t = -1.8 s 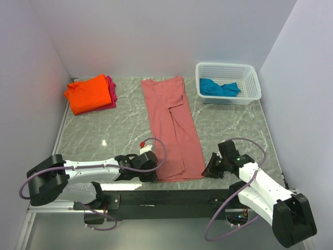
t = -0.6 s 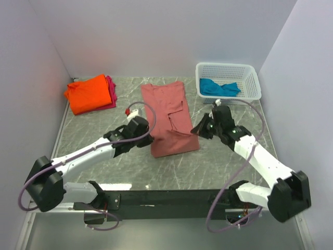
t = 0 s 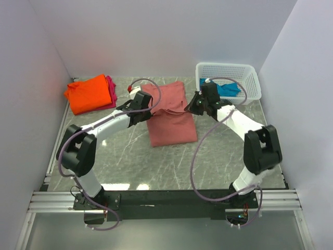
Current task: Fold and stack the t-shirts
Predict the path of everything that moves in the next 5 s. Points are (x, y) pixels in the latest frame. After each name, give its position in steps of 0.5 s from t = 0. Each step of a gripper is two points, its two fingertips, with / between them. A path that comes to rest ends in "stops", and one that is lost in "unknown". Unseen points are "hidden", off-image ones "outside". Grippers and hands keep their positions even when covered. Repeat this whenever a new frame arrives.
dusty pink t-shirt: (169, 114) (169, 113) (169, 113) (169, 113) (169, 113) (169, 113) (168, 113) (168, 115) (169, 125) (169, 137) (169, 128)
robot's left gripper: (148, 116)/(148, 116) (147, 114)/(148, 113) (138, 114)/(154, 110) (124, 140)/(139, 133) (123, 147)/(138, 139) (143, 141)/(154, 137) (153, 144)/(157, 143) (149, 146)/(155, 144) (154, 147)/(154, 147) (148, 163)/(148, 163) (142, 132)/(142, 132)
robot's right gripper: (186, 109)/(186, 109) (186, 108)/(186, 108) (181, 105)/(190, 109) (151, 113)/(161, 114) (143, 100)/(152, 102) (187, 121)/(197, 125) (193, 134)/(199, 138) (192, 136)/(195, 137) (194, 141)/(194, 141) (198, 159)/(198, 159) (195, 127)/(195, 127)

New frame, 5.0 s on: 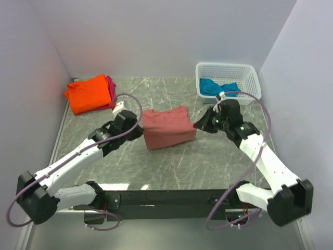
dusty pink t-shirt: (169, 128) (167, 123) (166, 121) (164, 125) (159, 137) (156, 146) (156, 145) (157, 145) (152, 133) (124, 107) (112, 98)
robot's left gripper: (142, 130)/(142, 130) (141, 110)/(141, 110) (134, 106)/(149, 100) (144, 109)/(159, 104) (145, 127)/(159, 122) (129, 140)/(145, 134) (125, 149)/(138, 143) (134, 147)/(139, 145) (135, 122)/(135, 122) (109, 92)/(109, 92) (95, 71)/(96, 71)
robot's right gripper: (195, 125)/(195, 125) (187, 105)/(187, 105) (182, 98)/(188, 101) (171, 105)/(180, 108) (170, 126)/(179, 128) (164, 144)/(174, 144) (182, 132)/(194, 134) (196, 127)/(209, 132) (204, 127)/(217, 132) (208, 128)/(221, 133) (211, 128)/(225, 132)

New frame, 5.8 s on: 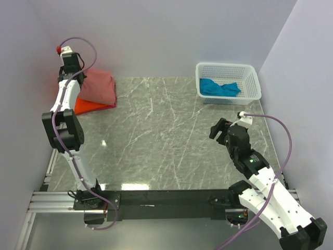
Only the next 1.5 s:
robot's left gripper: (77, 77)/(77, 77) (65, 90)/(80, 81) (95, 96)/(109, 84) (118, 133)/(133, 124)

